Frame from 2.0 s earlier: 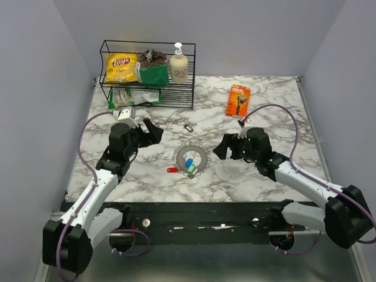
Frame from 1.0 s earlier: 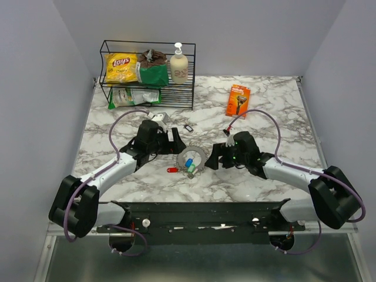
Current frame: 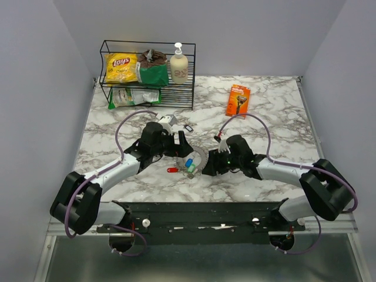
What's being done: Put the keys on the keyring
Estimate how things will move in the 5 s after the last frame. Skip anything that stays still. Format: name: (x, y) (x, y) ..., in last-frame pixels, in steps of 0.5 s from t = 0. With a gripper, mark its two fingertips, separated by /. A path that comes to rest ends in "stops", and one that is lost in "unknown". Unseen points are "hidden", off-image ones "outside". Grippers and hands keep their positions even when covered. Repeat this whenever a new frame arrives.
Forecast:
robot's left gripper: (179, 147)/(193, 149) (179, 148)/(193, 152) (178, 151)/(192, 155) (178, 151)/(192, 156) (174, 154)/(188, 158) (172, 153)/(187, 157) (172, 153)/(187, 157) (174, 154)/(189, 157) (180, 155)/(193, 160) (196, 164)/(204, 170) (203, 167)/(207, 171)
robot's right gripper: (202, 172)/(209, 169) (201, 173)/(208, 170) (201, 174)/(207, 172) (199, 171)/(206, 170) (202, 163)/(209, 162) (201, 151)/(209, 149) (205, 149)/(212, 148) (207, 160)/(213, 159) (207, 164)/(213, 164) (210, 162)/(216, 162) (213, 163)/(218, 162)

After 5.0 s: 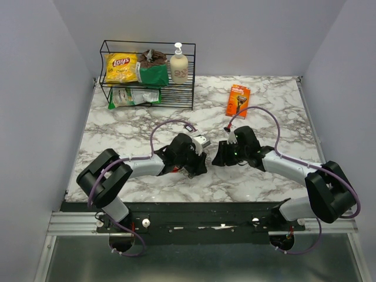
robot's left gripper: (203, 167)/(207, 171) (204, 166)/(207, 169) (204, 165)/(207, 168) (204, 163)/(204, 163) (205, 163)/(205, 163) (207, 157)/(207, 157) (207, 157)/(207, 157) (206, 160)/(206, 160) (207, 159)/(207, 159) (209, 161)/(209, 161) (206, 157)/(207, 157)
robot's right gripper: (213, 163)/(218, 162) (212, 163)/(218, 162) (212, 163)/(218, 162) (213, 164)/(218, 163) (213, 163)/(218, 162) (214, 162)/(220, 159) (213, 162)/(221, 154) (213, 164)/(220, 156) (212, 165)/(219, 158) (211, 168)/(219, 162) (210, 169)/(219, 163)

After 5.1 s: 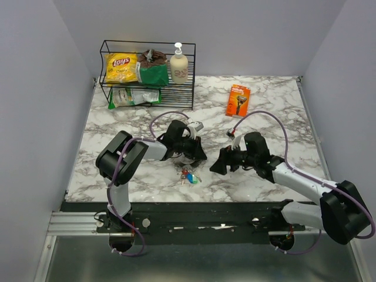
robot's left gripper: (205, 156)/(207, 157) (202, 153)/(207, 156) (196, 144)/(204, 148) (187, 148)/(195, 151) (187, 149)/(194, 151) (189, 155)/(191, 156) (196, 161)/(196, 161) (197, 161)/(197, 161) (198, 161)/(198, 161) (195, 161)/(195, 161) (189, 154)/(191, 154)
robot's right gripper: (210, 168)/(219, 163) (210, 168)/(219, 163) (205, 165)/(213, 162) (201, 162)/(209, 161) (200, 162)/(207, 161) (199, 160)/(206, 160) (198, 158)/(204, 158) (196, 159)/(202, 158) (193, 156)/(198, 155) (196, 155)/(201, 153) (198, 162)/(203, 160)

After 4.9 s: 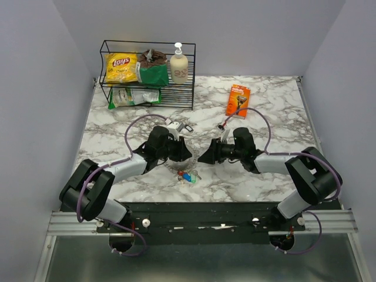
metal keyring disc with tagged keys: (182, 159) (181, 159) (181, 159) (180, 159) (178, 160) (178, 162) (180, 167) (186, 170) (186, 172) stops
robot's left gripper: (189, 154)/(192, 154) (187, 153)/(193, 155) (186, 150)/(192, 152) (186, 150)/(192, 152) (186, 150)/(192, 152) (185, 154)/(190, 156) (189, 157)/(192, 158) (197, 166)/(198, 168) (202, 165)/(204, 168) (203, 170)/(204, 172) (204, 172)/(204, 172)
robot's right gripper: (198, 160)/(203, 158) (197, 162)/(201, 161) (194, 161)/(198, 160) (195, 160)/(195, 160) (192, 161)/(192, 161) (193, 165)/(193, 165) (196, 170)/(196, 170) (200, 173)/(200, 173) (201, 175)/(201, 175) stops

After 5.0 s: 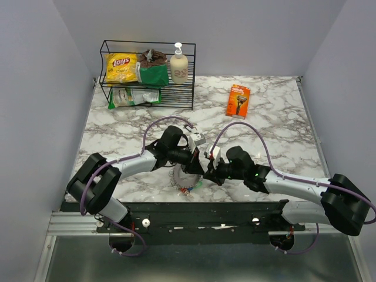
robot's left gripper: (204, 172)/(204, 172) (208, 169)/(208, 169) (205, 165)/(207, 168) (200, 167)/(201, 170) (201, 168)/(202, 171) (204, 173)/(205, 174) (205, 173)/(205, 173) (207, 171)/(207, 171) (212, 164)/(212, 164) (201, 163)/(203, 165) (200, 168)/(202, 171)

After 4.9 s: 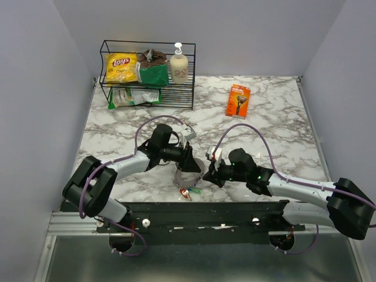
metal keyring disc with tagged keys: (190, 174) (190, 174) (189, 175) (189, 175) (190, 175) (191, 174) (194, 171) (194, 171) (196, 173) (204, 172) (207, 170)
robot's left gripper: (200, 167)/(201, 170) (203, 173)/(204, 176) (205, 174)/(205, 174) (205, 174)/(205, 174) (206, 174)/(206, 174) (206, 173)/(206, 173) (207, 171)/(207, 171) (206, 172)/(206, 172) (206, 170)/(206, 170) (208, 166)/(208, 166) (209, 162)/(209, 162)
robot's right gripper: (203, 178)/(203, 178) (203, 178)/(203, 178) (203, 178)/(203, 178) (203, 178)/(203, 178) (203, 178)/(203, 178) (203, 179)/(203, 179) (201, 182)/(204, 177) (208, 175)/(214, 165) stops

